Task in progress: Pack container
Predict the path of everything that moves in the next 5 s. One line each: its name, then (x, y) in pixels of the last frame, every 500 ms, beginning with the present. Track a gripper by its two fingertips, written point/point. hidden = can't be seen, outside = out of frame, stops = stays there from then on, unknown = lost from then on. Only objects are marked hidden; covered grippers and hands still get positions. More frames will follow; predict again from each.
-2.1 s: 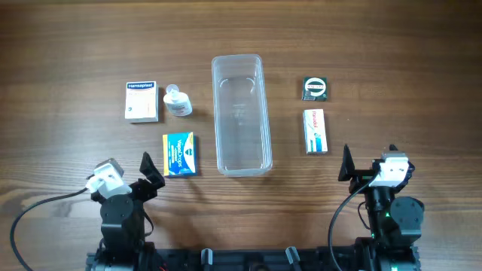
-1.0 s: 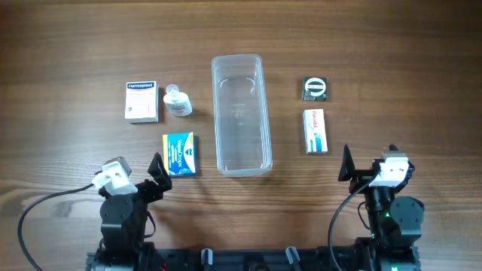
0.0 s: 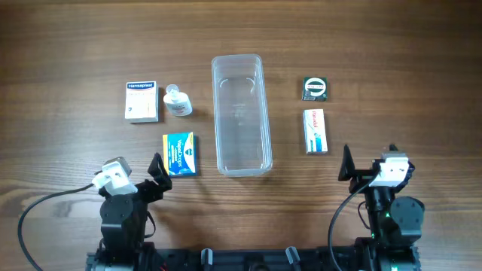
right gripper: (346, 145)/(392, 145) (354, 116)/(400, 111) (357, 55)/(401, 46) (349, 17)/(392, 11) (343, 11)/(385, 11) (320, 23)/(366, 28) (308, 49)/(356, 57) (305, 67)/(350, 75) (301, 79)/(341, 85) (300, 87)/(332, 90) (303, 86)/(327, 88)

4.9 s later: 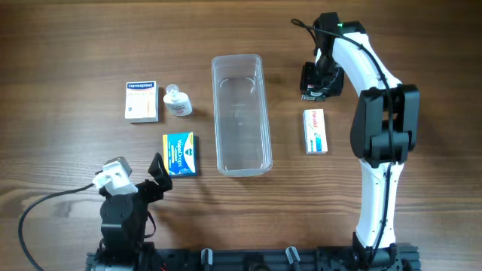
small dark green box: (314, 88) (314, 81) (285, 62) (238, 78) (235, 81) (234, 84) (233, 87) stops
right gripper: (303, 88)/(327, 90) (304, 81)/(328, 83) (276, 62)/(299, 63) (227, 79)/(251, 78) (223, 82)/(248, 81) (223, 85)/(247, 85) (222, 86)/(248, 86) (218, 84)/(254, 86) (222, 85)/(261, 88) (248, 94)/(289, 98) (273, 103)/(317, 109)

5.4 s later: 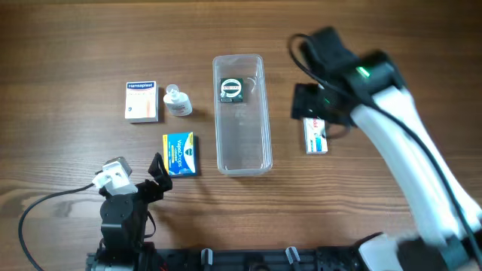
white Panadol box: (315, 131) (315, 131) (315, 131) (315, 131) (315, 131) (318, 130) (316, 130) (314, 121) (296, 85) (259, 92) (240, 129)
right gripper: (294, 110)/(339, 117) (294, 137)/(339, 143) (304, 135)/(348, 141) (309, 134)/(351, 138) (307, 133)/(345, 136) (307, 133)/(334, 134) (306, 133)/(328, 133) (306, 123)/(327, 124) (288, 89)/(309, 89) (253, 87)/(274, 85) (239, 92)/(261, 90)

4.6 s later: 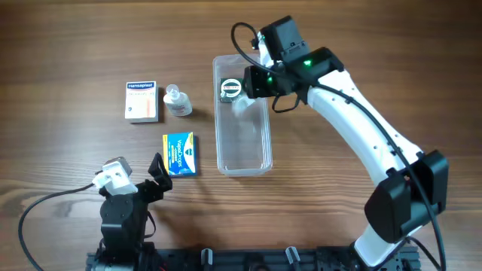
white Panadol box: (251, 96) (237, 137) (234, 145) stops
right gripper: (246, 88)/(266, 87) (237, 92)/(260, 91) (231, 95)/(270, 92) (236, 83)/(279, 78) (271, 89)/(316, 87) (284, 103)/(329, 101) (297, 118)/(342, 115) (312, 132)/(355, 129) (331, 146)/(374, 145) (334, 159)/(377, 156) (334, 164)/(377, 160)

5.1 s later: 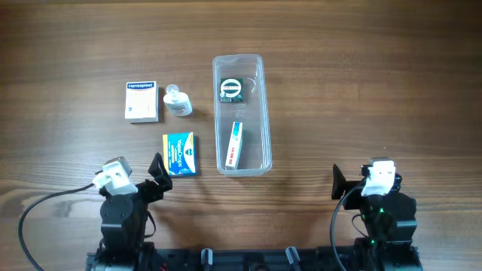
left gripper: (122, 157)/(157, 153) (122, 157)/(157, 153) (122, 157)/(157, 153) (119, 156)/(156, 149) (105, 135)/(150, 128) (87, 92)/(140, 88) (99, 52)/(143, 48) (111, 12)/(147, 8) (148, 60)/(170, 24) (175, 104)/(183, 46) (177, 107)/(174, 58)

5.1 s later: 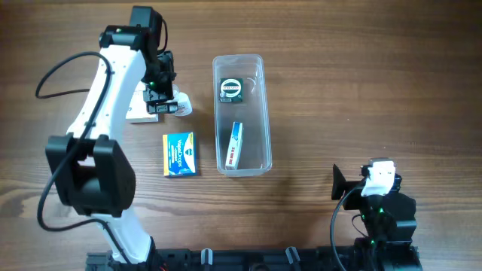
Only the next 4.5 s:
small white bottle: (178, 102) (178, 102) (178, 102) (178, 101) (178, 99) (181, 86) (188, 57) (204, 46) (224, 63) (243, 80)
left gripper: (177, 108)/(172, 60) (177, 107)/(174, 59) (179, 104)/(178, 70) (180, 101)/(179, 75) (180, 99)/(179, 79) (180, 88)/(181, 69) (183, 64)/(189, 45) (195, 54)/(206, 36) (215, 67)/(227, 51) (234, 81)/(249, 67)

